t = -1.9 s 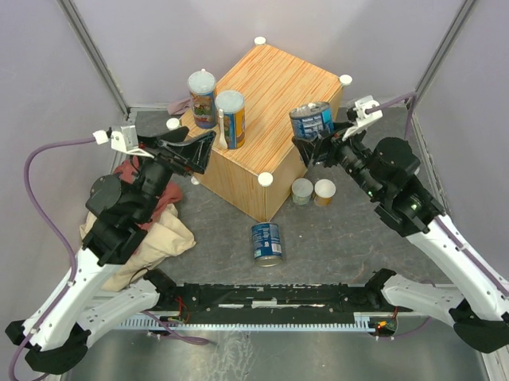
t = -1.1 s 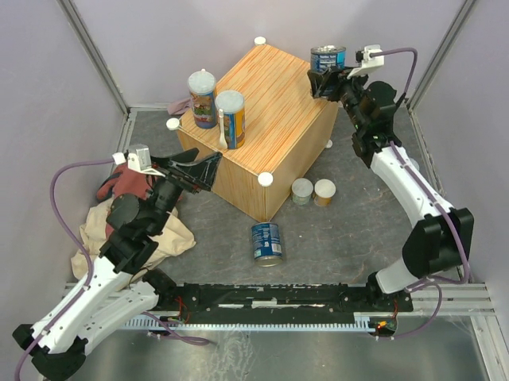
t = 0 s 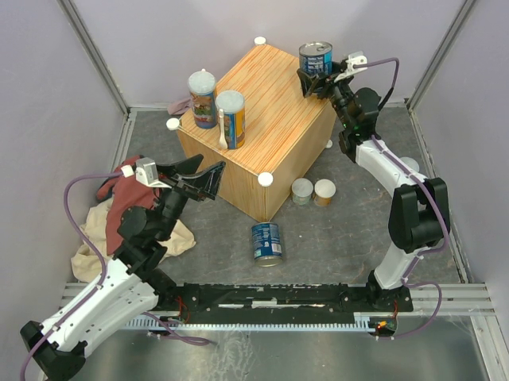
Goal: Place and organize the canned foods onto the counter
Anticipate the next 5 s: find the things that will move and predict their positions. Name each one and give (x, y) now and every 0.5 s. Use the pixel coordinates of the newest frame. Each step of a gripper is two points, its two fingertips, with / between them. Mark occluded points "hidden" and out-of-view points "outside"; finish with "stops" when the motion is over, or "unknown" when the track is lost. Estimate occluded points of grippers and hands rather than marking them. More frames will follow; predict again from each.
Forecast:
blue soup can: (315, 67) (317, 69) (318, 71) (318, 74) (306, 66) (289, 56) (272, 49) (267, 47) stops
robot's right gripper: (301, 70)/(326, 60) (302, 72)/(327, 64) (302, 75)/(329, 65) (303, 76)/(329, 67) (294, 67)/(319, 59) (273, 57)/(297, 48) (257, 53)/(280, 42) (251, 50)/(274, 39) (252, 52)/(276, 41) stops

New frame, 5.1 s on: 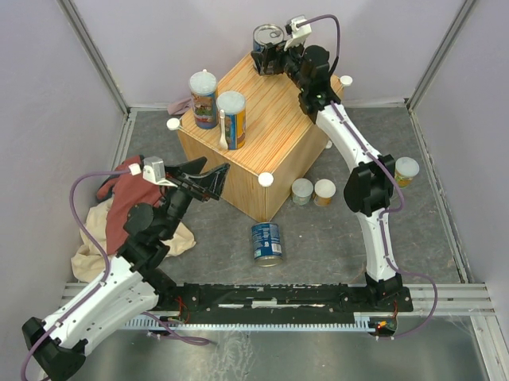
blue soup can: (268, 50) (269, 52) (269, 54) (270, 55) (270, 56) (272, 60) (275, 63) (281, 74) (289, 87) (292, 90) (289, 83)
robot's right gripper: (252, 53)/(277, 43) (254, 56)/(278, 46) (255, 58)/(279, 48) (256, 58)/(280, 49) (256, 59)/(281, 49) (259, 64)/(284, 54) (261, 65)/(287, 56) (266, 75)/(292, 64) (276, 92)/(304, 82) (278, 84)/(308, 75) (285, 80)/(315, 73)

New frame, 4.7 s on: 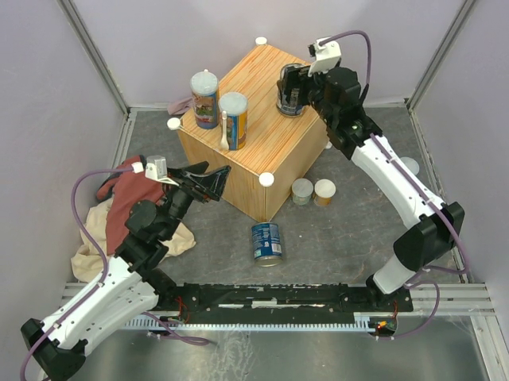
blue soup can: (292, 90) (286, 76) (273, 59) (276, 67) (280, 75) (281, 81) (281, 87) (282, 90) stops
robot's left gripper: (208, 162)/(228, 166) (208, 162)/(228, 166) (208, 161)/(229, 165) (208, 161)/(229, 165) (208, 162)/(228, 166) (205, 162)/(225, 166) (202, 161)/(222, 165) (199, 160)/(219, 163) stops
robot's right gripper: (281, 82)/(311, 74) (280, 73)/(309, 66) (257, 49)/(284, 41) (264, 63)/(291, 54) (265, 72)/(293, 61) (267, 75)/(295, 67) (267, 84)/(296, 73) (269, 52)/(301, 42) (283, 82)/(314, 72) (302, 91)/(316, 86) (285, 105)/(298, 102)

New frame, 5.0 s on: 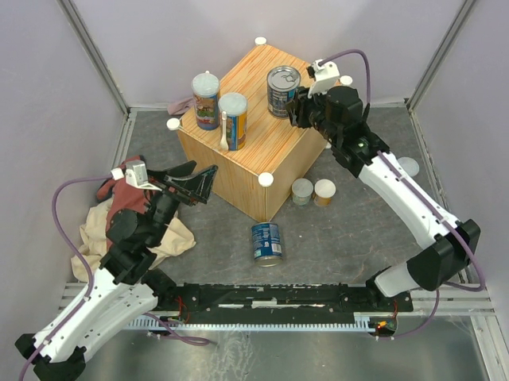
blue soup can: (283, 92) (279, 83) (271, 65) (268, 52) stops
blue soup can: (266, 244) (266, 244) (266, 244) (266, 244) (266, 244) (266, 244) (266, 244) (266, 244) (266, 245) (260, 245) (255, 248)
robot's left gripper: (196, 161)/(215, 165) (200, 161)/(220, 165) (202, 161)/(222, 165) (201, 161)/(221, 165) (199, 164)/(220, 167) (190, 172)/(211, 173) (189, 182)/(209, 182) (196, 193)/(216, 192) (197, 195)/(216, 195) stops
robot's right gripper: (286, 105)/(298, 101) (283, 94)/(295, 91) (275, 77)/(286, 74) (271, 64)/(282, 62) (276, 80)/(297, 77) (282, 116)/(309, 108) (277, 213)/(301, 203) (265, 234)/(292, 228) (259, 238)/(287, 233) (247, 241)/(274, 238) (242, 246)/(268, 242)

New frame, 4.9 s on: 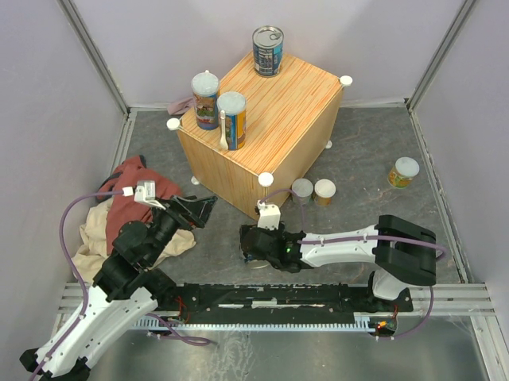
blue soup can: (256, 247) (250, 252) (247, 252) (245, 247) (244, 243) (247, 244) (248, 245) (245, 244) (245, 240) (248, 219) (276, 148)
robot's left gripper: (197, 196)/(215, 196) (196, 196)/(215, 196) (195, 197)/(214, 197) (196, 197)/(214, 197) (201, 202)/(220, 202) (218, 213)/(234, 216) (225, 222)/(238, 228) (225, 221)/(234, 228) (202, 203)/(205, 211) (198, 200)/(201, 205) (203, 197)/(208, 200)
robot's right gripper: (243, 246)/(268, 242) (239, 258)/(263, 247) (241, 265)/(260, 245) (238, 260)/(256, 238) (233, 258)/(250, 234) (237, 258)/(252, 231) (236, 262)/(251, 233) (232, 263)/(246, 232) (231, 259)/(245, 224) (231, 240)/(248, 201) (256, 158)/(284, 130)

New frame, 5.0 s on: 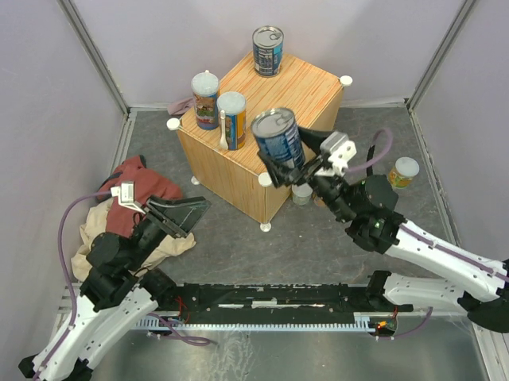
blue soup can: (279, 141) (317, 80) (317, 65) (316, 69) (316, 74) (317, 76) (317, 79) (317, 81) (315, 83) (313, 84) (309, 75)
robot's left gripper: (204, 196)/(209, 200) (204, 194)/(213, 199) (209, 193)/(221, 198) (206, 191)/(219, 196) (205, 190)/(217, 195) (203, 190)/(215, 196) (202, 191)/(214, 196) (202, 191)/(214, 197) (201, 192)/(212, 199) stops
robot's right gripper: (258, 151)/(287, 125) (299, 80)/(326, 73) (304, 64)/(327, 57) (301, 71)/(323, 63) (302, 74)/(324, 65) (305, 80)/(327, 70) (303, 82)/(327, 72) (302, 83)/(326, 73) (300, 85)/(326, 76) (298, 87)/(325, 78) (294, 73)/(320, 65)

